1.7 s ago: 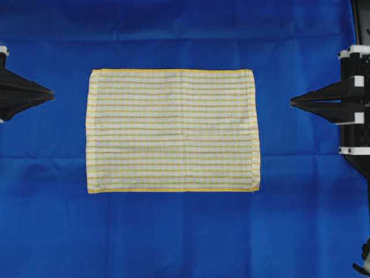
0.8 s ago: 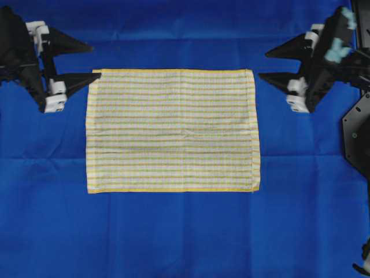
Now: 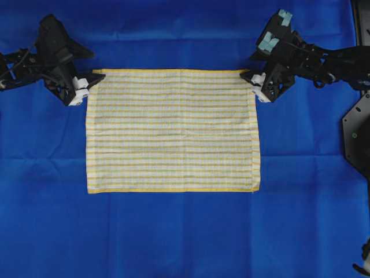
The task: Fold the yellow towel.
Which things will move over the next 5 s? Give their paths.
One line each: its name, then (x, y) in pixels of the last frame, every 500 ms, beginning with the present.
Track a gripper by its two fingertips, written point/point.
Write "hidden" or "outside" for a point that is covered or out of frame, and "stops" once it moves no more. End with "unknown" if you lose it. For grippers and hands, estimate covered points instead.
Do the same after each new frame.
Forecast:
yellow checked towel: (173, 131) (173, 127) (173, 123) (173, 125) (173, 140) (173, 153) stops
robot's left gripper: (91, 56)/(103, 78) (98, 68)/(99, 71) (95, 63)/(96, 66) (97, 69)/(99, 72) (93, 116)/(94, 120) (90, 159)/(90, 162) (93, 164)/(93, 168) (96, 149)/(93, 184) (100, 107)/(105, 136) (94, 116)/(98, 134) (92, 127)/(93, 129)
robot's right gripper: (241, 76)/(256, 57) (246, 70)/(249, 66) (249, 65)/(252, 61) (252, 68)/(256, 65) (254, 115)/(256, 110) (256, 151)/(257, 145) (253, 164)/(254, 159) (250, 186)/(253, 154) (244, 135)/(255, 109) (247, 139)/(257, 116) (252, 132)/(254, 128)

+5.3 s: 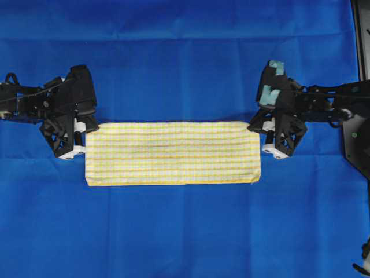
yellow checked towel: (173, 153) (175, 138) (171, 118) (177, 107) (198, 97) (213, 98) (222, 100) (229, 98) (210, 104) (194, 110) (183, 114)
robot's left gripper: (95, 125)/(96, 128) (100, 119)/(100, 122) (99, 119)/(99, 123) (126, 158)/(125, 161) (181, 179)/(180, 182) (223, 186)/(222, 190) (231, 184)/(230, 188) (239, 181)/(239, 185) (203, 181)/(202, 185) (167, 184)/(167, 188) (164, 179)/(163, 191)
robot's right gripper: (250, 129)/(252, 125) (250, 119)/(251, 114) (245, 106)/(247, 101) (230, 42)/(233, 38) (215, 15)/(218, 11) (213, 8)/(216, 4) (227, 7)/(230, 3) (230, 9)/(233, 5) (190, 18)/(193, 14) (170, 25)/(173, 22) (166, 36)/(170, 31)

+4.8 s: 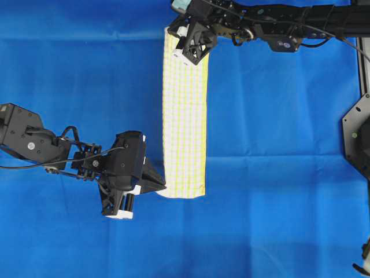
yellow checked towel: (185, 114) (180, 114) (175, 115) (175, 115) (175, 115) (175, 115) (175, 112) (176, 110) (176, 109) (176, 115) (175, 134)
robot's left gripper: (165, 184)/(164, 187) (165, 169)/(161, 199) (156, 123)/(155, 153) (150, 89)/(152, 120) (147, 38)/(156, 66) (147, 15)/(160, 38) (155, 27)/(161, 37) (158, 32)/(159, 35) (157, 24)/(159, 28) (156, 51)/(157, 54) (153, 122)/(154, 127)
robot's right gripper: (168, 30)/(171, 26) (158, 50)/(173, 26) (179, 49)/(192, 24) (207, 83)/(217, 55) (207, 43)/(222, 21) (199, 40)/(217, 23) (201, 40)/(211, 33) (201, 37)/(205, 34) (200, 29)/(204, 26) (199, 51)/(203, 47) (201, 111)/(203, 106)

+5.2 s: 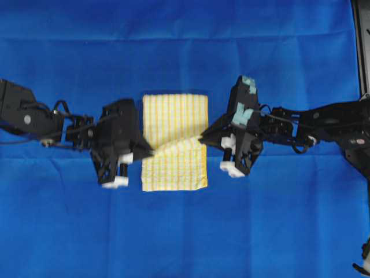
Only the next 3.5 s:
robot's left gripper: (151, 150)/(151, 154) (152, 173)/(151, 177) (152, 169)/(151, 181) (140, 159)/(137, 184) (95, 140)/(89, 167) (55, 122)/(48, 150) (45, 122)/(39, 148) (45, 122)/(38, 148)
robot's right gripper: (201, 140)/(203, 134) (200, 159)/(202, 154) (200, 169)/(202, 162) (205, 180)/(209, 150) (263, 156)/(259, 123) (299, 151)/(293, 117) stops

